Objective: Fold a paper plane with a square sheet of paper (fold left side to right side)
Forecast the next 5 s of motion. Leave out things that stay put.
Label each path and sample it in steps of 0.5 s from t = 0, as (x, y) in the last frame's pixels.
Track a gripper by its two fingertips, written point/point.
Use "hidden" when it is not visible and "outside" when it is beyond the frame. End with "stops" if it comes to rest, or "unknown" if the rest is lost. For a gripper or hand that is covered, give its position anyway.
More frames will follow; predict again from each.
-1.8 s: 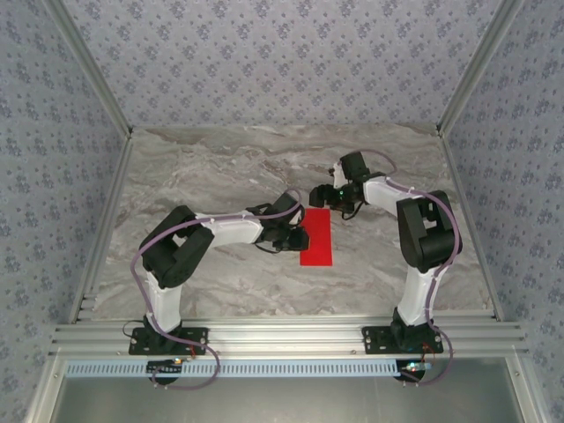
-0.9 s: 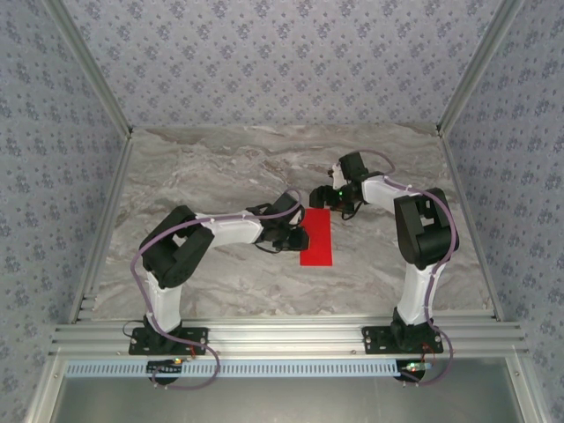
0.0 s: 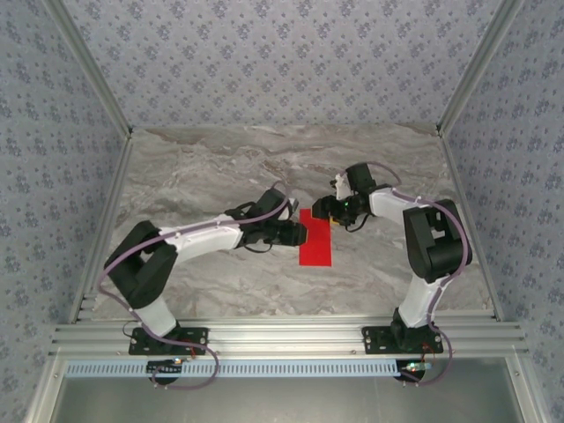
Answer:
robot's left gripper: (292, 236)/(303, 237) (283, 242)/(298, 246) (297, 249)/(312, 260) (316, 252)/(332, 266) (315, 252)/(328, 264) (320, 256)/(320, 256) (318, 256)/(318, 256) (309, 248)/(309, 248) (308, 247)/(308, 247) (304, 244)/(304, 244) (301, 241)/(301, 241)
robot's right gripper: (311, 216)/(325, 220) (313, 223)/(325, 226) (315, 227)/(322, 230) (313, 223)/(320, 227) (313, 222)/(319, 225) (314, 221)/(321, 225) (322, 202)/(337, 209) (342, 242)/(345, 243) (329, 259)/(329, 260) stops

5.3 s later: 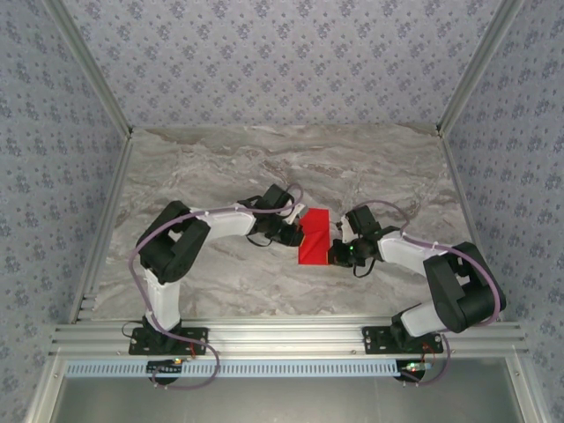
robot's left gripper: (301, 241)/(301, 241) (301, 240)/(301, 240) (301, 241)/(301, 241) (301, 241)/(301, 241) (301, 241)/(301, 241) (301, 241)/(301, 241) (301, 241)/(301, 241) (298, 239)/(301, 240) (306, 249)/(310, 251) (307, 258)/(311, 259) (306, 259)/(309, 260)
robot's right gripper: (329, 261)/(329, 261) (329, 261)/(329, 261) (329, 261)/(329, 261) (332, 256)/(332, 256) (317, 234)/(317, 235) (311, 237)/(311, 238) (315, 241)/(315, 241) stops

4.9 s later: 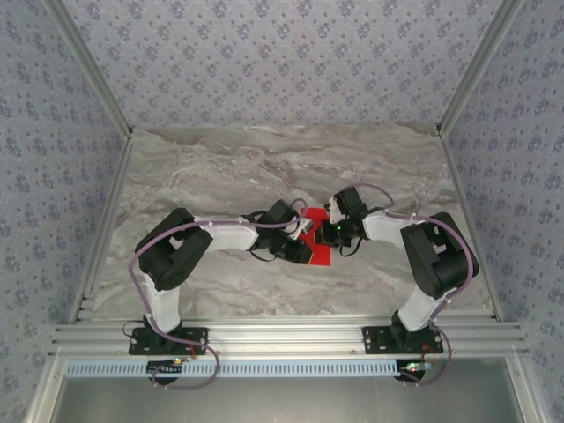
robot's left gripper: (306, 259)/(310, 260) (304, 261)/(307, 262) (296, 269)/(299, 269) (304, 257)/(307, 257) (304, 259)/(305, 259) (304, 259)/(305, 259) (304, 259)/(305, 259) (306, 258)/(307, 258) (306, 258)/(307, 258) (306, 258)/(308, 258) (323, 246)/(324, 246)
robot's right gripper: (316, 242)/(316, 242) (317, 242)/(317, 243) (317, 242)/(317, 242) (316, 242)/(317, 242) (316, 239)/(316, 239) (308, 249)/(309, 249) (308, 250)/(308, 250) (318, 246)/(318, 246) (332, 242)/(332, 242) stops

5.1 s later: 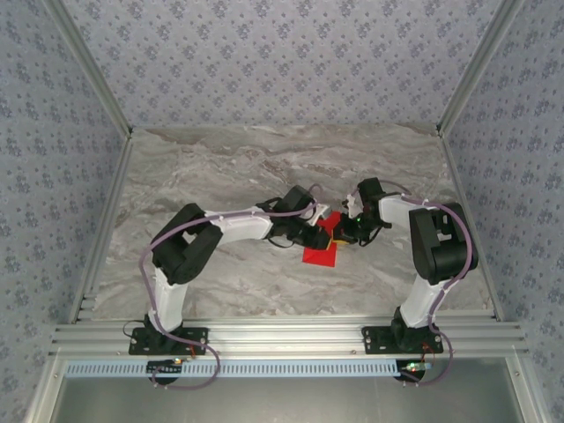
red paper sheet: (322, 237) (322, 237) (322, 237) (322, 237) (321, 237) (321, 236) (318, 229) (310, 214) (302, 199) (296, 189) (292, 187)
robot's left gripper: (327, 246)/(328, 246) (320, 255)/(322, 255) (301, 264)/(302, 264) (295, 247)/(305, 248) (310, 240)/(315, 240) (306, 241)/(307, 241) (306, 240)/(307, 240) (277, 226)/(291, 226) (270, 207)/(280, 208) (286, 204)/(290, 207) (285, 207)/(285, 207)
robot's right gripper: (333, 240)/(334, 240) (333, 240)/(333, 240) (332, 239)/(332, 239) (336, 217)/(343, 220) (338, 237)/(346, 241) (324, 239)/(334, 244) (315, 231)/(325, 236) (322, 225)/(323, 225) (319, 191)/(320, 191) (300, 194)/(301, 194) (306, 194)/(313, 193)

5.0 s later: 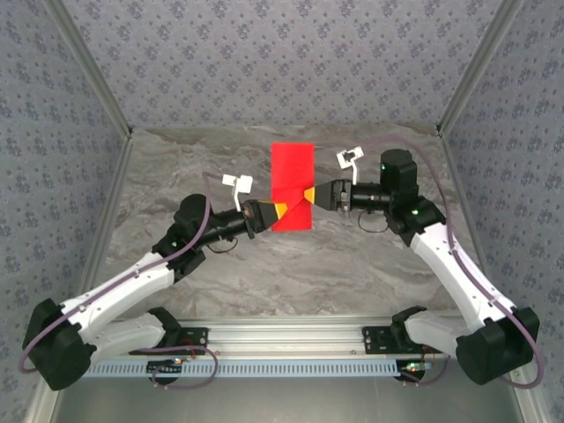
red paper sheet: (292, 187) (272, 205) (272, 234) (279, 235) (286, 237) (292, 238) (292, 237) stops
robot's left gripper: (285, 206)/(285, 206) (263, 224)/(263, 224) (269, 244)/(269, 244) (282, 251)/(289, 255) (303, 242)/(320, 245) (260, 233)/(276, 228) (269, 240)/(282, 233) (274, 244)/(287, 236) (279, 243)/(289, 237) (286, 242)/(288, 241) (288, 239)/(288, 238)
robot's right gripper: (305, 194)/(312, 193) (369, 209)/(402, 215) (384, 215)/(420, 222) (386, 218)/(422, 224) (374, 222)/(408, 228) (318, 231)/(341, 231) (297, 230)/(314, 231) (288, 225)/(303, 226) (289, 227)/(305, 228) (298, 225)/(316, 224) (291, 279)/(310, 255)

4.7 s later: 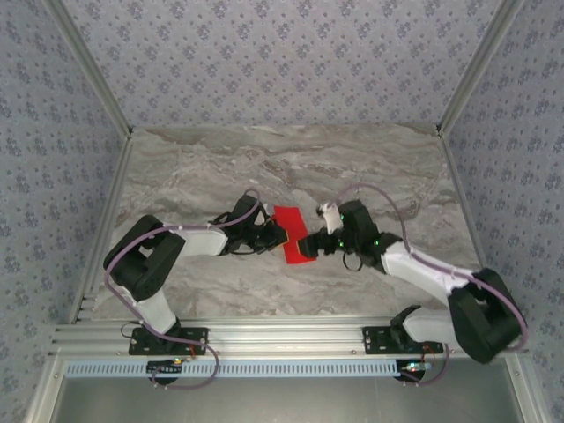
robot's left gripper: (287, 240)/(288, 240) (287, 238)/(288, 238) (287, 238)/(288, 237) (269, 234)/(278, 228) (287, 216)/(291, 214) (297, 228)/(299, 227) (297, 228)/(299, 228) (297, 228)/(299, 228) (297, 228)/(299, 228) (295, 228)/(298, 226) (273, 217)/(276, 216)
robot's right gripper: (298, 242)/(320, 232) (292, 281)/(310, 255) (286, 264)/(294, 251) (293, 260)/(293, 260) (289, 258)/(289, 258) (293, 256)/(293, 256) (297, 246)/(297, 246) stops

